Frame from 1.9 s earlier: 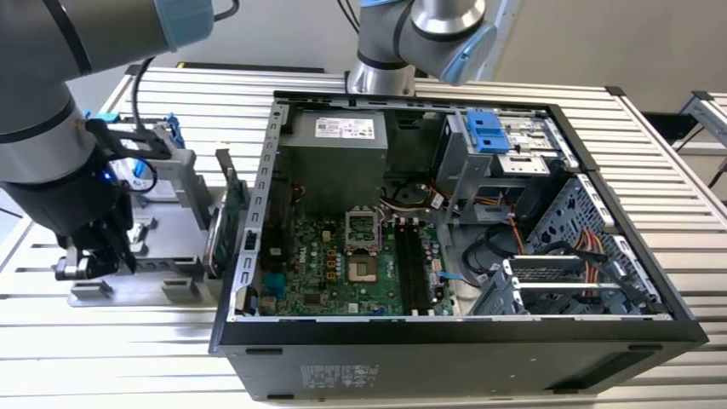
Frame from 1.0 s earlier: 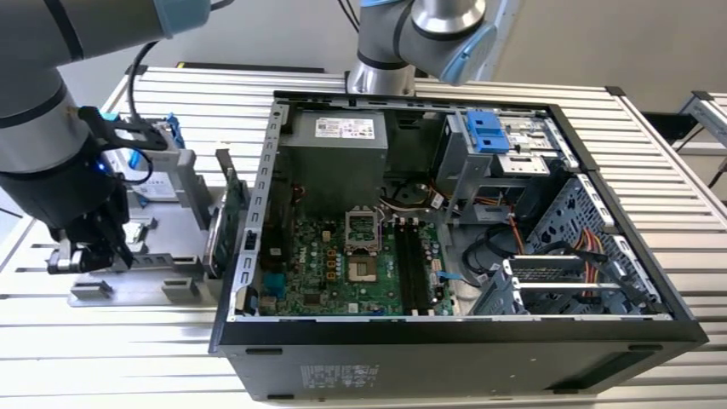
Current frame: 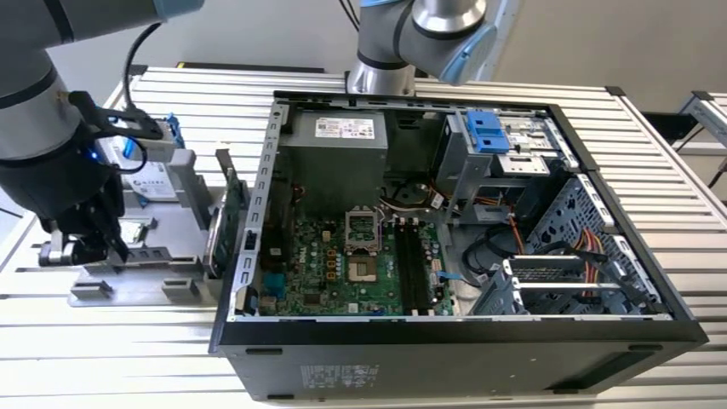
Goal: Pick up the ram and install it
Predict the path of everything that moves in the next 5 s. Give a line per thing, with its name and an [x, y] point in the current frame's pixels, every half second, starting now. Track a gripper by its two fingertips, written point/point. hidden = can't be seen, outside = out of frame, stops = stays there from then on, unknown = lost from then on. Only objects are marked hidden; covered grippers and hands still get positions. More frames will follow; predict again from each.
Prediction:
RAM stick: [107, 256] [104, 252] [101, 248] [98, 245] [96, 241] [93, 239] [91, 235] [88, 231] [85, 227] [82, 224] [80, 222]
gripper: [117, 257]/[117, 257] [114, 253]/[114, 253] [111, 249]/[111, 249] [108, 246]/[108, 246] [106, 243]/[106, 243] [104, 239]/[104, 239] [101, 236]/[101, 236] [98, 232]/[98, 232] [95, 228]/[95, 228] [92, 224]/[92, 224] [90, 221]/[90, 221]

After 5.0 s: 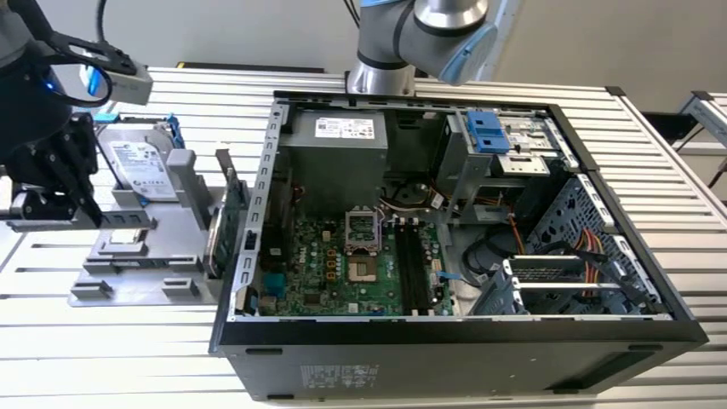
RAM stick: [80, 222] [77, 218] [74, 215] [71, 212] [69, 210] [65, 206] [62, 203] [59, 199] [56, 196] [53, 192] [51, 190]
gripper: [90, 221]/[90, 221] [89, 218]/[89, 218] [86, 215]/[86, 215] [84, 212]/[84, 212] [82, 209]/[82, 209] [79, 206]/[79, 206] [77, 203]/[77, 203] [74, 199]/[74, 199] [71, 195]/[71, 195] [69, 192]/[69, 192] [67, 189]/[67, 189]

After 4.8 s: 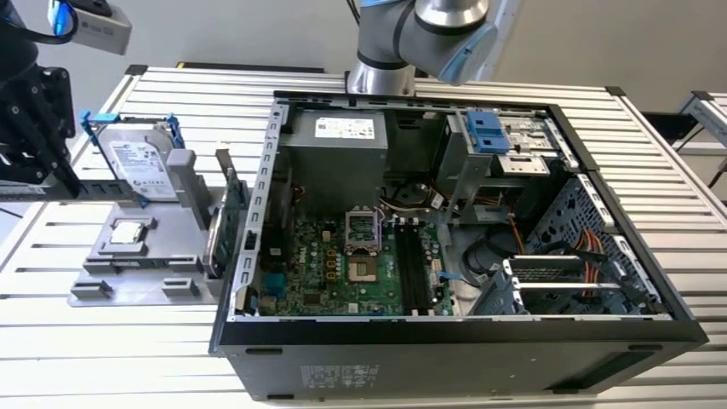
RAM stick: [52, 191] [49, 188] [49, 187] [50, 187] [54, 187] [59, 187] [65, 187] [75, 187] [85, 187] [95, 187] [105, 187]
gripper: [68, 190]/[68, 190] [66, 188]/[66, 188] [66, 188]/[66, 188] [66, 188]/[66, 188] [68, 188]/[68, 188] [76, 188]/[76, 188] [83, 188]/[83, 188] [92, 188]/[92, 188] [102, 188]/[102, 188] [112, 188]/[112, 188] [122, 188]/[122, 188]

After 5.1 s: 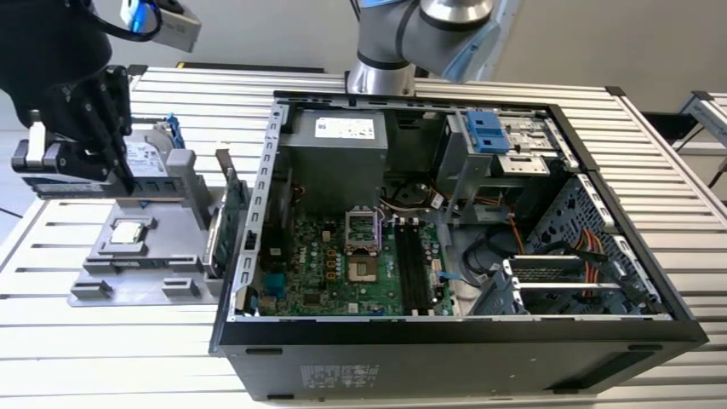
RAM stick: [107, 187] [117, 187] [127, 187] [136, 187] [148, 187] [157, 187] [166, 188] [175, 188] [184, 188] [193, 188] [202, 189]
gripper: [124, 188]/[124, 188] [134, 188]/[134, 188] [143, 188]/[143, 188] [153, 188]/[153, 188] [162, 188]/[162, 188] [172, 189]/[172, 189] [181, 189]/[181, 189] [190, 189]/[190, 189] [199, 189]/[199, 189] [209, 189]/[209, 189] [218, 189]/[218, 189]

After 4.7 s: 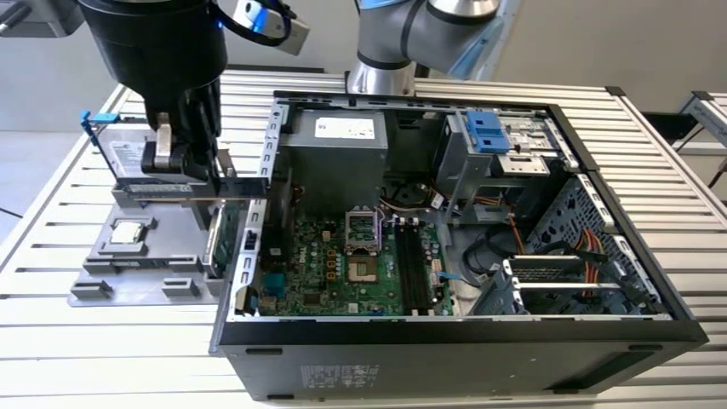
RAM stick: [197, 189] [206, 189] [215, 189] [225, 189] [236, 189] [246, 189] [256, 189] [266, 189] [276, 189] [287, 189] [297, 189]
gripper: [212, 189]/[212, 189] [222, 189]/[222, 189] [232, 189]/[232, 189] [241, 189]/[241, 189] [251, 189]/[251, 189] [261, 189]/[261, 189] [271, 189]/[271, 189] [280, 189]/[280, 189] [290, 189]/[290, 189] [300, 189]/[300, 189] [311, 189]/[311, 189]

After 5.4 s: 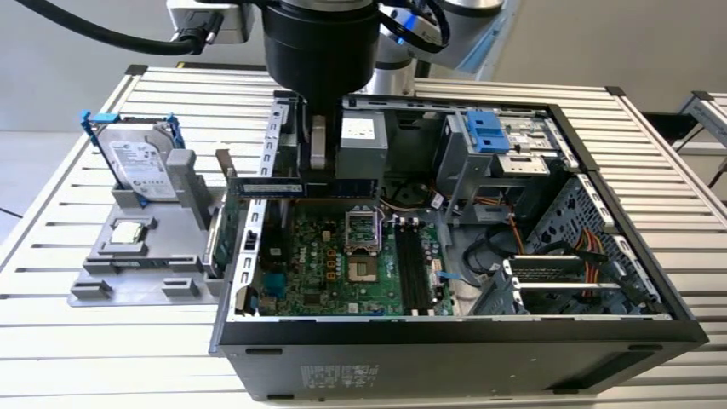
RAM stick: [306, 189] [313, 189] [320, 188] [324, 188] [328, 187] [333, 187] [340, 186] [345, 185] [351, 185] [357, 184] [360, 184]
gripper: [319, 190]/[319, 190] [328, 190]/[328, 190] [336, 190]/[336, 190] [339, 190]/[339, 190] [340, 189]/[340, 189] [346, 189]/[346, 189] [352, 188]/[352, 188] [358, 187]/[358, 187] [363, 187]/[363, 187] [368, 186]/[368, 186] [374, 186]/[374, 186]

